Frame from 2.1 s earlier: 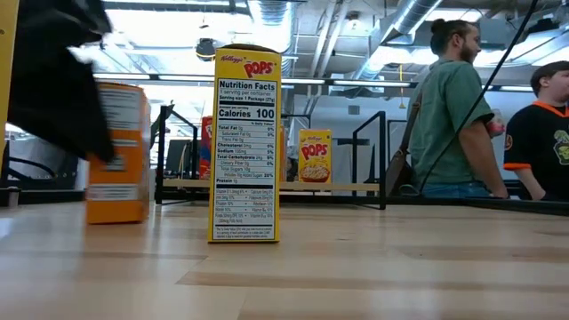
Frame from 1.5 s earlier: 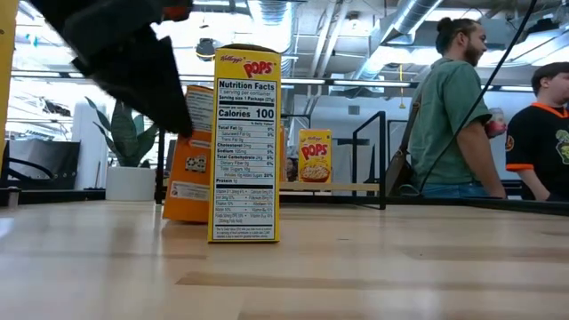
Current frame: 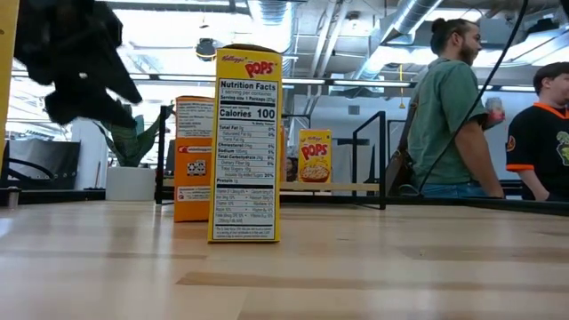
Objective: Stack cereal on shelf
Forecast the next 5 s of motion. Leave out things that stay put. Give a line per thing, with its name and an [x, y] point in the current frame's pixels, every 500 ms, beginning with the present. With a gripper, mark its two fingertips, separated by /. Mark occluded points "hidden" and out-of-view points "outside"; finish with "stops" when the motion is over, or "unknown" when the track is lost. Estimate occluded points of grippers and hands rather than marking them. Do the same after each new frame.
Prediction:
orange Mini Wheats cereal box: [199, 158] [211, 160] [223, 163] [230, 164] [234, 164] [235, 164] [235, 164] [235, 164] [236, 164] [230, 164] [230, 164]
robot's left gripper: [140, 125]/[144, 102] [161, 154]/[161, 154] [207, 167]/[207, 167] [257, 147]/[257, 147] [190, 124]/[190, 120] [132, 97]/[132, 52] [115, 115]/[119, 67] [112, 121]/[118, 76] [114, 121]/[121, 77] [106, 122]/[118, 74] [104, 122]/[118, 74]
robot's right gripper: outside outside outside outside/[281, 14] outside/[267, 15] [214, 55]/[236, 78] [230, 91]/[252, 107] [219, 109]/[244, 122] [232, 107]/[257, 117] [229, 105]/[257, 116] [236, 74]/[261, 88]

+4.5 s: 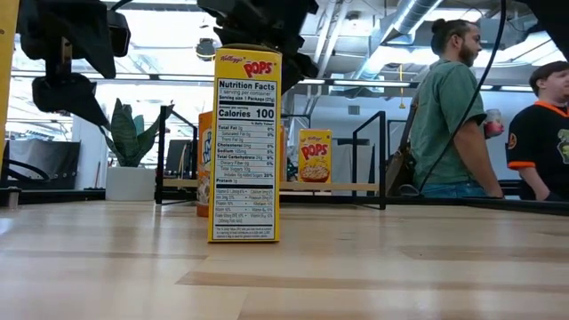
robot's left gripper: [106, 122]/[118, 74] [104, 122]/[118, 74] [109, 122]/[120, 75] [112, 122]/[120, 78] [108, 127]/[117, 86] [105, 129]/[116, 89] [107, 129]/[118, 90] [107, 129]/[118, 90] [109, 129]/[120, 91] stops
robot's right gripper: [229, 105]/[257, 116] [236, 74]/[261, 88] [244, 12]/[256, 45] [251, 14]/[268, 55] [229, 51]/[261, 83] [217, 81]/[255, 106] [217, 101]/[256, 121] [215, 110]/[255, 129] [222, 126]/[257, 141] [227, 123]/[255, 136] [228, 106]/[253, 120]

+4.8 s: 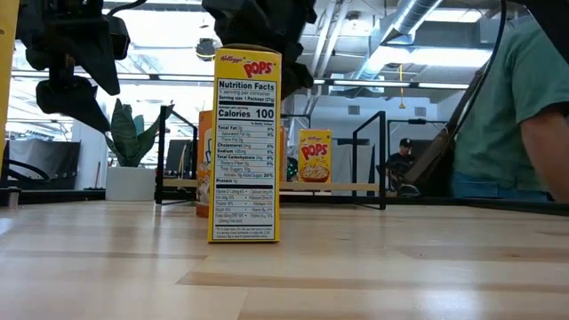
orange Mini Wheats cereal box: [230, 164] [230, 164] [230, 164] [230, 164] [230, 164] [227, 163] [216, 162] stops
robot's left gripper: [110, 129]/[122, 91] [111, 129]/[123, 92] [111, 129]/[124, 91] [112, 129]/[126, 92] [112, 129]/[127, 92] [114, 129]/[129, 92] [116, 129]/[132, 93] stops
robot's right gripper: [229, 110]/[255, 123] [227, 104]/[249, 119] [228, 104]/[257, 122] [230, 104]/[255, 120] [229, 105]/[255, 120] [226, 114]/[252, 127] [236, 131]/[259, 142] [225, 105]/[240, 118] [226, 104]/[237, 117] [228, 103]/[235, 117] [237, 126]/[241, 134]

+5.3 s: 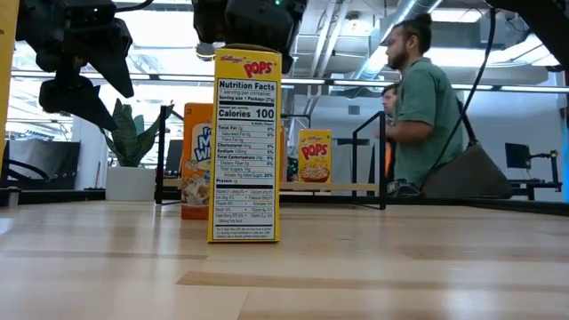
orange Mini Wheats cereal box: [219, 161] [227, 132] [237, 110] [255, 121] [263, 132] [263, 142] [265, 146] stops
robot's left gripper: [119, 128]/[136, 94] [120, 128]/[138, 94] [120, 128]/[138, 93] [120, 128]/[138, 94] [121, 128]/[137, 94] [115, 132]/[131, 102] [119, 134]/[137, 106] [120, 134]/[137, 107] [118, 134]/[131, 106] [108, 134]/[115, 101] [105, 135]/[116, 100]
robot's right gripper: [233, 123]/[238, 132] [231, 112]/[234, 118] [251, 59]/[251, 65] [274, 81]/[275, 86] [273, 95]/[274, 99] [269, 116]/[270, 120] [270, 125]/[272, 128] [270, 117]/[272, 122] [289, 75]/[290, 83] outside [288, 16]/[247, 31]

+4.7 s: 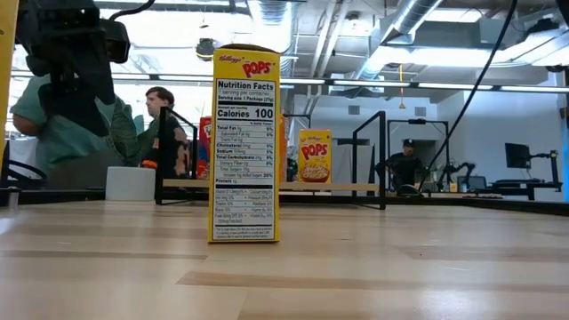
yellow Pops cereal box: [246, 145] [246, 145] [246, 145] [242, 144] [236, 145] [240, 145] [244, 146] [277, 127] [307, 115] [321, 122] [317, 136]
robot's left gripper: [107, 134]/[117, 100] [104, 135]/[117, 100] [109, 134]/[123, 101] [111, 134]/[128, 101] [114, 134]/[131, 102] [114, 134]/[131, 102] [116, 133]/[134, 102] [116, 133]/[134, 102] [116, 133]/[134, 102] [120, 132]/[134, 104] [123, 133]/[132, 108]
robot's right gripper: outside [286, 17]/[237, 18] [283, 20]/[227, 13] [273, 74]/[214, 57] [278, 75]/[216, 58] [279, 87]/[216, 73] [289, 120]/[233, 107] [299, 102]/[261, 100] [316, 100]/[307, 105] [324, 108]/[321, 111] [316, 120]/[314, 121]

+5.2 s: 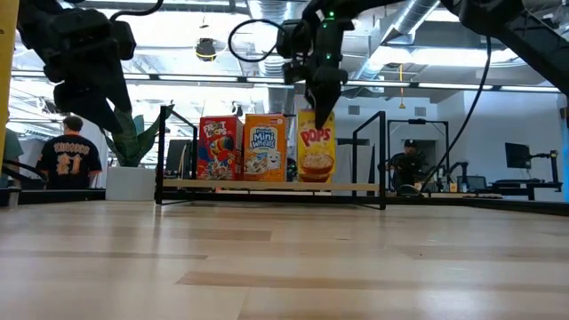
yellow Pops cereal box: [316, 141] [317, 148] [318, 152] [319, 153] [319, 153] [319, 153] [319, 153] [319, 153] hidden hidden hidden
yellow Pops cereal box: [3, 116] [3, 116] [3, 116] [3, 116] [3, 116] [3, 116] [3, 116] [19, 131] [109, 142] [205, 152] [301, 163]
robot's left gripper: [124, 133]/[134, 108] [127, 135]/[142, 112] [127, 135]/[145, 112] [127, 135]/[145, 112] [115, 138]/[124, 108] outside outside outside [194, 253]/[210, 194] [268, 225]/[290, 194] [244, 227]/[264, 196]
robot's right gripper: [319, 129]/[317, 130] [318, 133]/[316, 134] [322, 142]/[319, 143] [325, 142]/[320, 143] [328, 109]/[324, 111] [341, 27]/[338, 38] outside outside outside outside [324, 27]/[306, 45]

